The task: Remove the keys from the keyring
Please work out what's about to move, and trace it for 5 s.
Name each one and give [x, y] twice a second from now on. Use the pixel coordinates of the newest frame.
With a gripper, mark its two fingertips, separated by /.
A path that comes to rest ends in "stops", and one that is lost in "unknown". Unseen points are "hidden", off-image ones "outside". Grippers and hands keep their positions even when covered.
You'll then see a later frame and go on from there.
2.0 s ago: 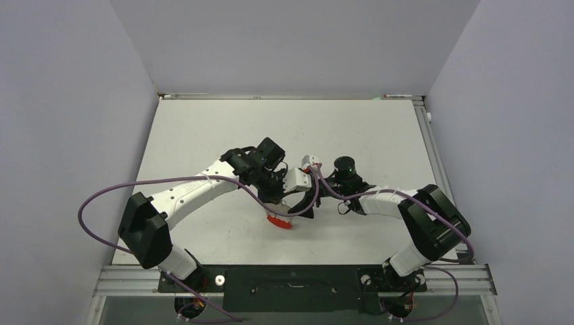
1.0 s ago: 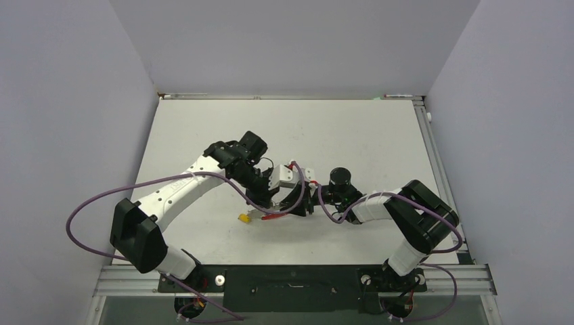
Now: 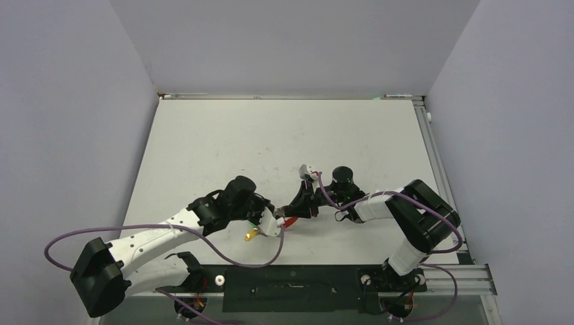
robot's left gripper: [267, 201]/[267, 202] [276, 193]/[276, 194] [276, 199]/[276, 200] [280, 201]/[280, 202] [280, 205]/[280, 206] [277, 205]/[276, 206] [278, 202]/[278, 202] [281, 206]/[280, 206] [275, 202]/[275, 202] stops

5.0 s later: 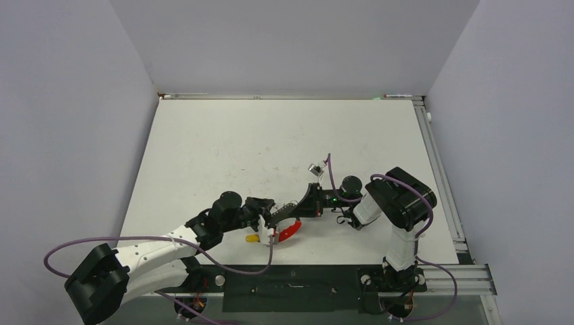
metal keyring with red handle: [285, 223] [285, 224] [285, 225] [284, 224] [281, 218] [279, 211] [282, 211] [284, 209] stops
robot's left gripper: [274, 202]/[274, 203] [273, 205]/[273, 206] [270, 210]/[270, 211] [269, 206]/[268, 206] [269, 201]/[269, 201] [270, 192]/[269, 193] [271, 191]/[271, 192] [273, 194]/[273, 195] [274, 189]/[273, 190] stops
robot's right gripper: [288, 214]/[288, 213] [288, 214]/[288, 214] [289, 214]/[289, 213] [290, 215]/[290, 215] [290, 213]/[290, 212] [291, 215]/[292, 209] [299, 191]/[303, 181] [307, 195]/[310, 186] [292, 204]/[293, 198] [283, 200]/[284, 193] [280, 203]/[281, 195]

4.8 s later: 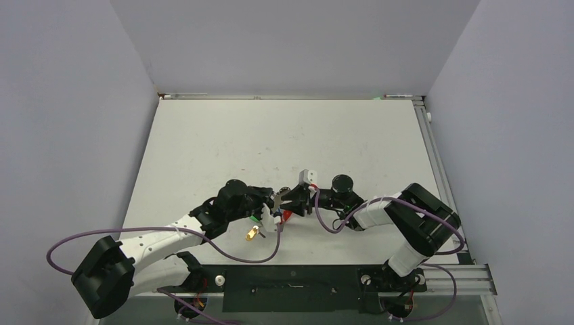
key with yellow tag: [253, 233] [253, 233] [256, 234] [259, 234] [260, 234] [260, 234] [261, 233] stops
robot's right gripper: [280, 205]/[281, 197] [276, 202]/[277, 195] [275, 200]/[277, 194] [273, 196]/[275, 190] [272, 195]/[273, 192] [272, 195]/[273, 193] [273, 194]/[274, 192] [275, 197]/[276, 191] [274, 200]/[276, 191] [270, 198]/[271, 189] [268, 195]/[268, 192]

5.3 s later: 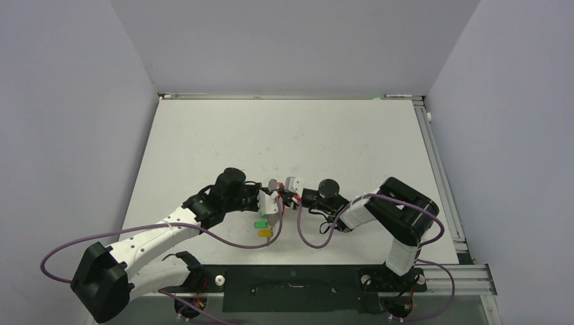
metal keyring with red handle: [275, 200] [272, 198] [272, 198] [271, 198] [273, 197] [271, 197] [270, 197] [269, 197] [269, 196] [262, 192] [266, 197]
key with yellow tag: [265, 234] [266, 231] [266, 231] [266, 231] [267, 227] [284, 227] [284, 226] [284, 226] [284, 225] [266, 222] [267, 225]

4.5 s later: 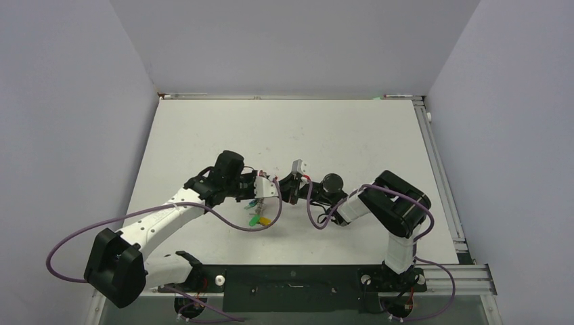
metal keyring with red handle: [262, 192] [266, 197] [271, 201] [274, 202] [273, 201] [271, 199] [271, 198] [272, 198] [273, 198] [274, 197] [278, 191]
key with yellow tag: [265, 222] [267, 226] [272, 229] [275, 232] [275, 232] [275, 231] [275, 231] [276, 231] [276, 232] [277, 228] [278, 223]
key with green tag: [255, 220] [255, 223] [259, 226] [263, 226] [263, 227] [261, 227] [261, 227] [262, 227] [263, 227] [264, 224] [269, 218]
robot's right gripper: [265, 189]/[266, 187] [265, 193]/[265, 191] [265, 194]/[266, 192] [270, 191]/[270, 189] [269, 193]/[271, 184] [268, 194]/[269, 185] [266, 196]/[267, 188] [268, 196]/[268, 190] [268, 194]/[269, 191] [270, 194]/[271, 192] [276, 186]/[277, 184]

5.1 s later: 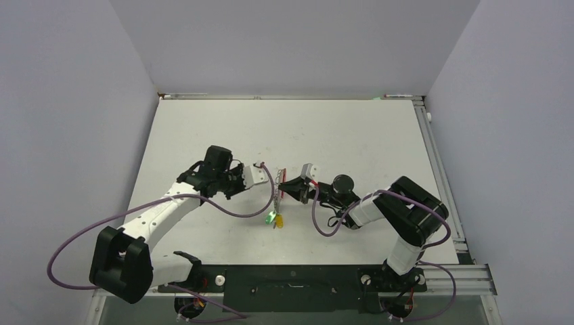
metal keyring with red handle: [280, 189] [283, 190] [287, 191] [290, 192] [291, 192] [292, 191] [293, 192] [293, 196] [294, 200] [293, 204] [291, 207]
robot's left gripper: [245, 186]/[246, 187] [207, 178]/[207, 179] [194, 184]/[194, 184] [190, 183]/[202, 187] [223, 165]/[241, 177] [270, 189]/[280, 194] [285, 200]/[286, 200] [278, 202]/[278, 202] [281, 205]/[281, 205] stops
robot's right gripper: [278, 186]/[279, 184] [286, 181]/[287, 180] [288, 181]/[289, 179] [290, 179]/[291, 178] [291, 180]/[292, 178] [291, 180]/[292, 179] [288, 184]/[293, 177] [304, 176]/[311, 147] [313, 203]/[309, 171] [309, 221]/[297, 203] [299, 205]/[298, 203]

